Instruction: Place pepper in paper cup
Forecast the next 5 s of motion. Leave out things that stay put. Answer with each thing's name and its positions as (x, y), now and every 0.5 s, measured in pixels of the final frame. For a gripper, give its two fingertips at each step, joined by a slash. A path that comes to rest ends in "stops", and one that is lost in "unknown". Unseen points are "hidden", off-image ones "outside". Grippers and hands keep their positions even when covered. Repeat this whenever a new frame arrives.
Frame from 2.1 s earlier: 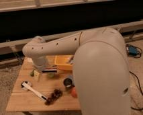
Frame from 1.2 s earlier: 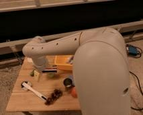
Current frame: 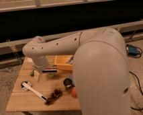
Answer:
robot's right gripper: (38, 80)/(50, 68) (38, 80)/(48, 67) (36, 79)/(42, 65) (35, 77)/(40, 64) (34, 77)/(36, 64) (34, 77)/(35, 65) (34, 76)/(35, 64) (34, 76)/(33, 64) (34, 78)/(33, 67) (33, 78)/(33, 67) (34, 78)/(33, 69)

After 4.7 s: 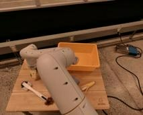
green chili pepper: (36, 70) (36, 70) (32, 70) (29, 70) (28, 70) (35, 73) (46, 77) (53, 79) (59, 79) (62, 81) (65, 82)
robot's right gripper: (34, 78)/(33, 67) (34, 76)/(34, 70) (33, 71)/(33, 71) (27, 71)/(27, 70) (27, 69)/(27, 68) (34, 72)/(34, 71) (45, 76)/(45, 75) (53, 78)/(53, 77) (58, 78)/(59, 77) (62, 79)/(62, 78) (64, 81)/(65, 80)

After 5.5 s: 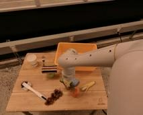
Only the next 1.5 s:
green chili pepper: (68, 84) (70, 84) (72, 84) (74, 84)
robot's right gripper: (67, 84)/(69, 81) (65, 88)/(71, 77) (64, 86)/(71, 74) (64, 84)/(70, 72)

